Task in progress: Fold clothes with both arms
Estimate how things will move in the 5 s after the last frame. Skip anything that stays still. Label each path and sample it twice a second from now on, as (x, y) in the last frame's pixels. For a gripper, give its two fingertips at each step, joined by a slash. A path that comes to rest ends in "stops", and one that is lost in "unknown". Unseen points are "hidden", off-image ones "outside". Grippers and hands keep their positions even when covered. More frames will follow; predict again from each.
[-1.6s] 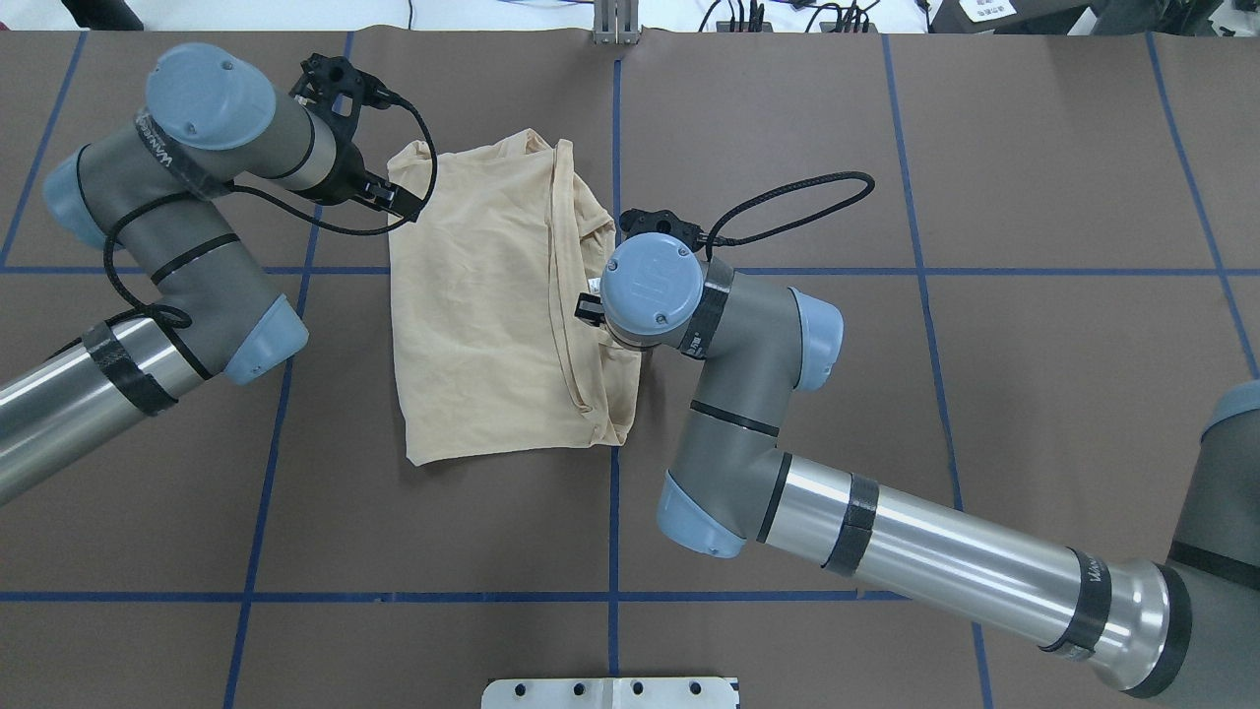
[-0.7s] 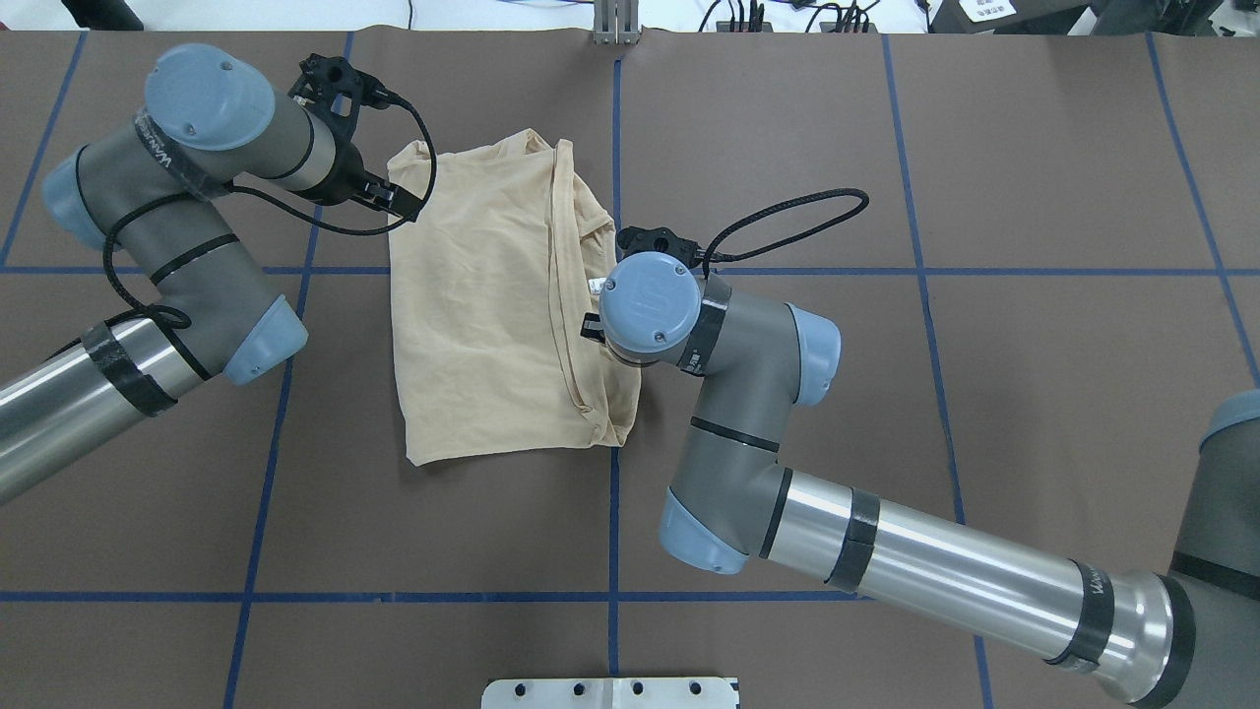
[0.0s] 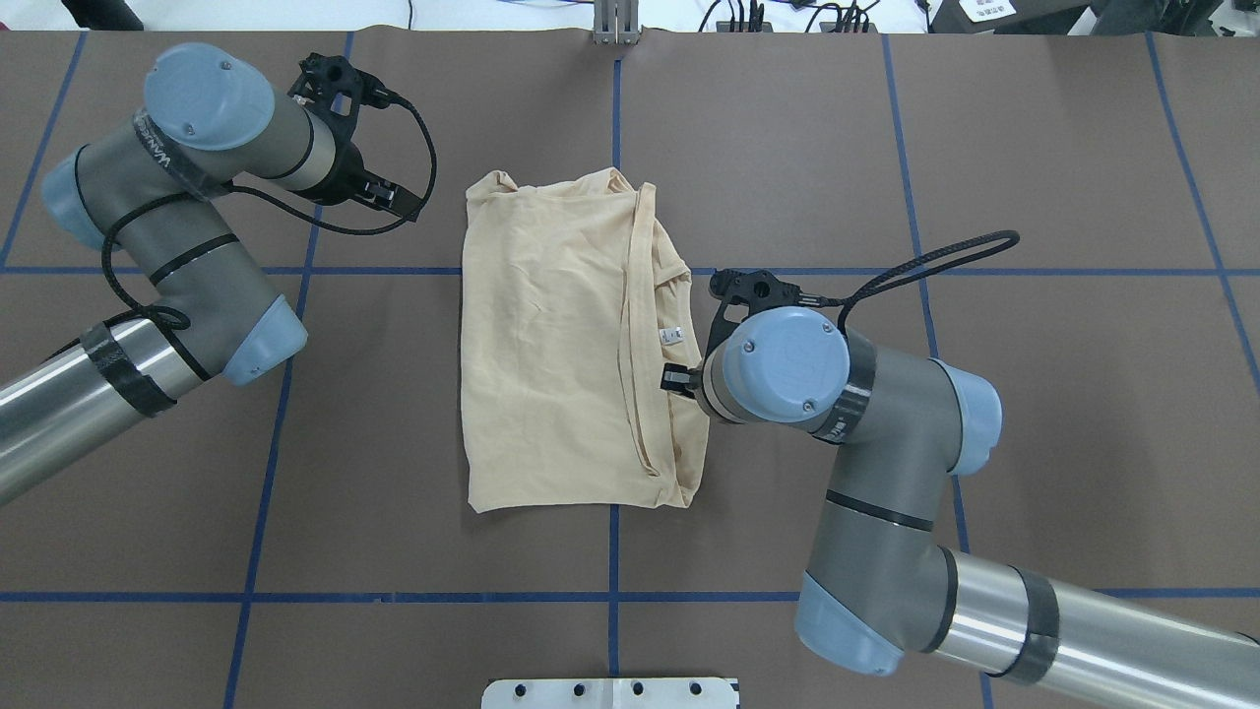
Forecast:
robot's right gripper: (709, 401)/(711, 401) (697, 410)/(737, 417) (626, 369)/(698, 381) (613, 362)/(684, 370) (622, 365)/(692, 369) (626, 366)/(696, 368) (628, 368)/(698, 370) (634, 370)/(703, 370) (665, 368)/(735, 362) (739, 383)/(812, 372) (727, 380)/(802, 372)

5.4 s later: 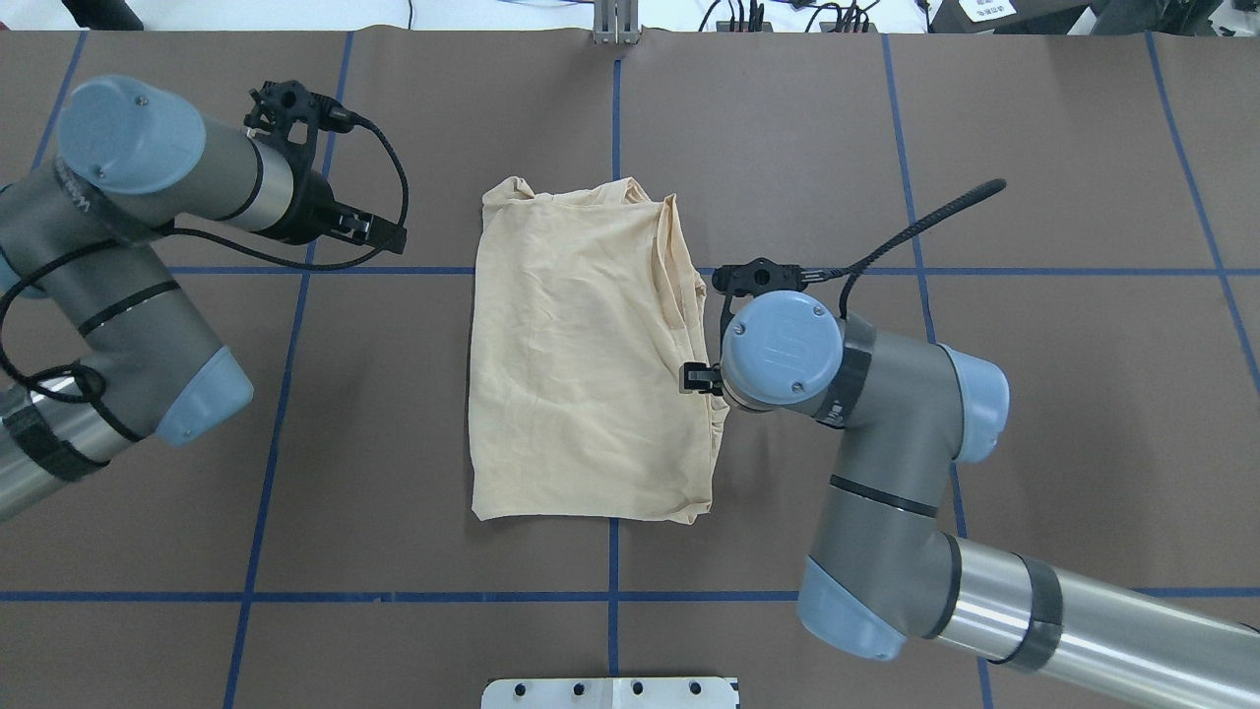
robot's left gripper: (337, 226)/(403, 246) (381, 355)/(450, 364) (426, 450)/(495, 454) (462, 477)/(509, 481) (473, 492)/(513, 496) (493, 494)/(499, 495) stops
robot's right gripper: (708, 385)/(784, 385) (726, 406)/(802, 410) (727, 407)/(803, 412) (727, 410)/(802, 415) (726, 413)/(802, 418) (719, 420)/(794, 426) (695, 423)/(765, 435) (685, 421)/(741, 432) (685, 426)/(729, 435) (691, 429)/(710, 433) (698, 430)/(699, 431)

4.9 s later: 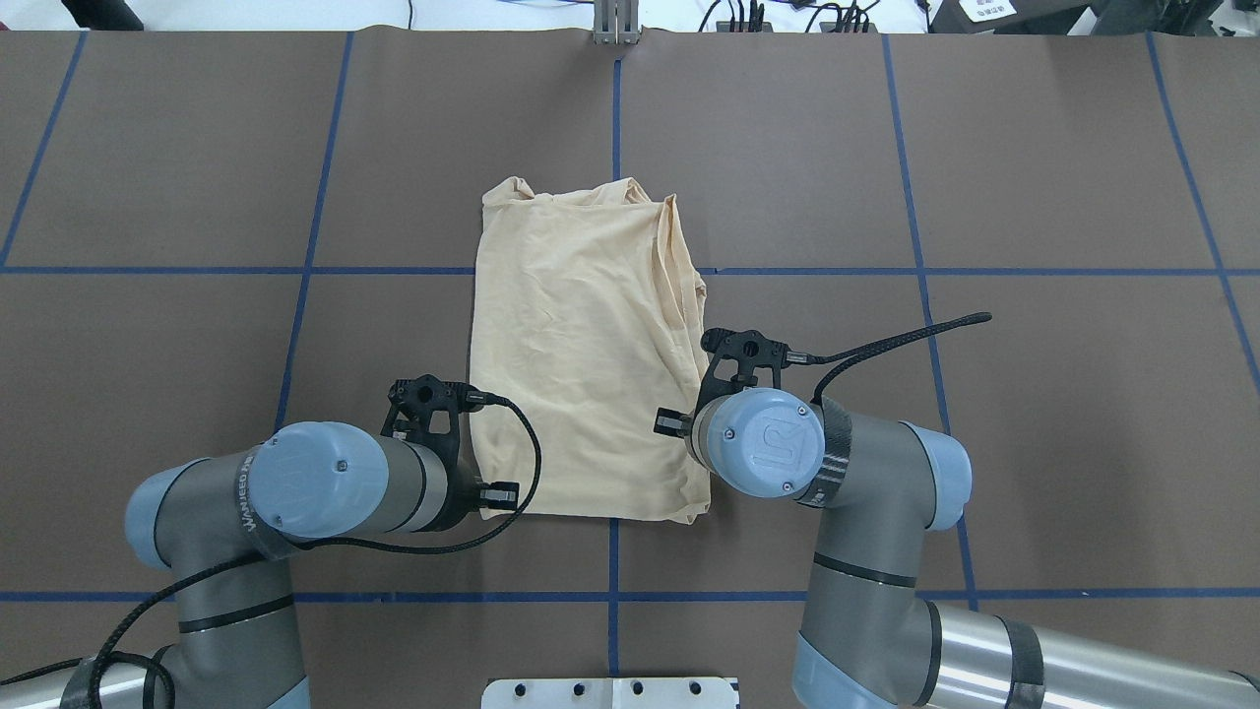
cream sleeveless shirt: (589, 354) (589, 374) (602, 471) (597, 455) (593, 409) (587, 386) (589, 384) stops
robot's left gripper: (494, 495)/(496, 495) (495, 515)/(496, 515) (490, 606)/(491, 606) (472, 549)/(474, 549) (461, 449)/(463, 449) (460, 365)/(461, 366) (478, 337)/(480, 338) (445, 293)/(468, 300) (354, 247)/(418, 280) stops
robot's right gripper: (698, 430)/(700, 431) (701, 443)/(703, 444) (719, 518)/(721, 518) (716, 481)/(718, 482) (705, 403)/(707, 403) (683, 347)/(685, 348) (672, 321)/(674, 321) (643, 299)/(680, 309) (586, 336)/(660, 358) (591, 391)/(652, 407) (612, 402)/(643, 410)

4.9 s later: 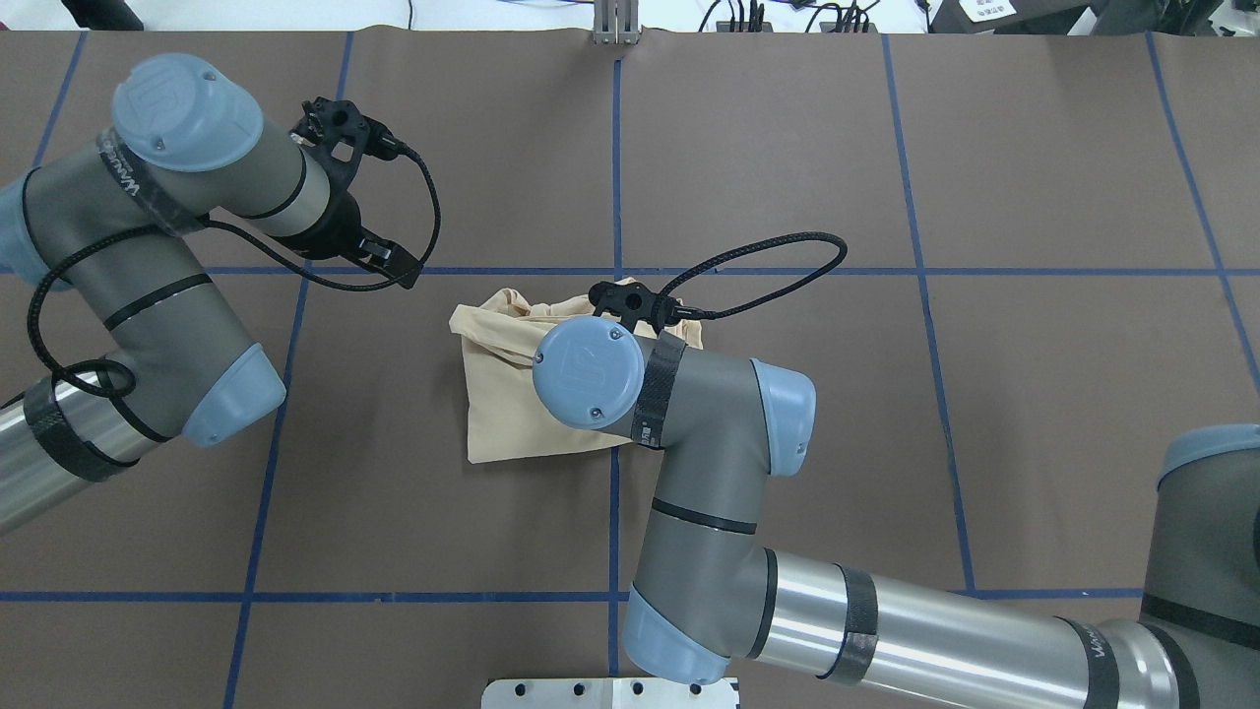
robot's right gripper: (608, 402)/(645, 411) (644, 356)/(644, 356) (665, 239)/(665, 239) (644, 232)/(644, 232) (646, 330)/(675, 338) (628, 357)/(683, 373) (634, 363)/(679, 375) (657, 355)/(659, 356) (676, 289)/(677, 290) (675, 235)/(676, 235) (671, 222)/(673, 223)

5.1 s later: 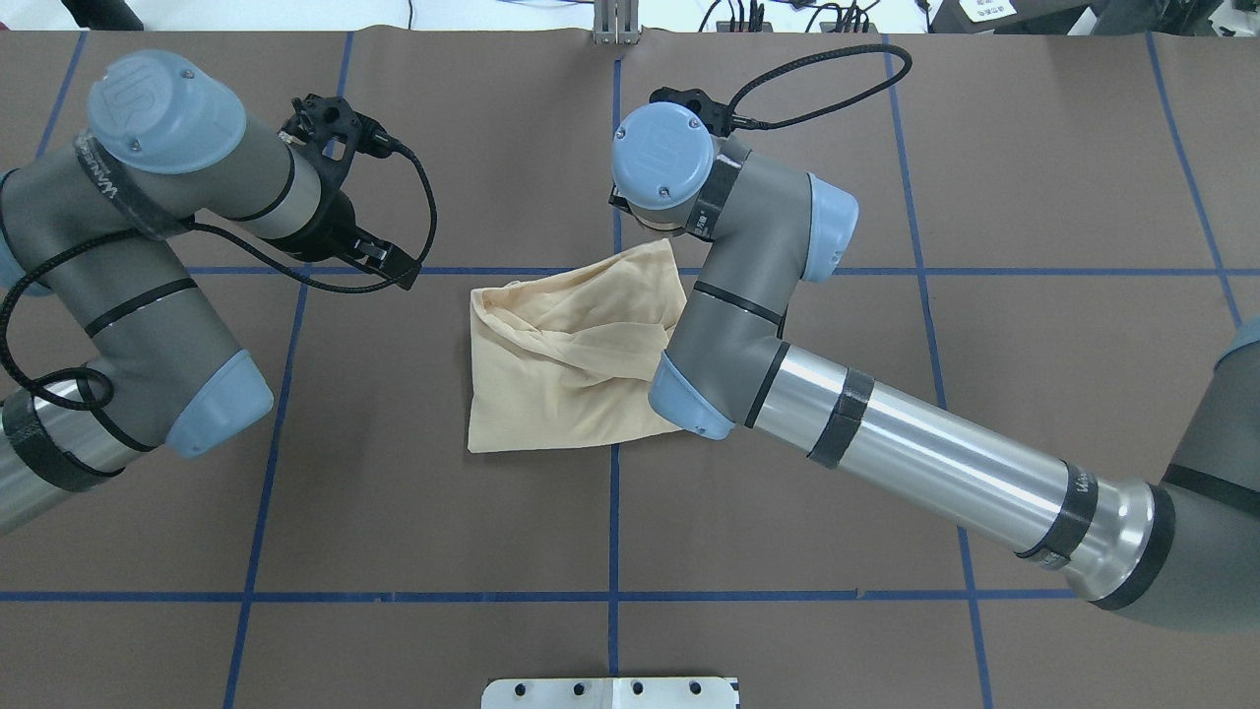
cream sleeveless shirt: (589, 354) (589, 356) (589, 356) (598, 348) (609, 338) stops
robot's left gripper: (344, 249)/(410, 280) (344, 249)/(410, 280) (343, 249)/(409, 280) (343, 249)/(409, 280) (343, 249)/(409, 280) (344, 249)/(410, 280) (318, 255)/(385, 288) (197, 231)/(265, 273) outside/(31, 224) outside outside
robot's right gripper: (663, 221)/(673, 224) (626, 252)/(685, 270) (612, 331)/(668, 350) (634, 340)/(641, 343) (659, 282)/(664, 284) (619, 231)/(671, 245) (656, 195)/(727, 213) (834, 178)/(912, 184) (1063, 199)/(1143, 187) outside outside

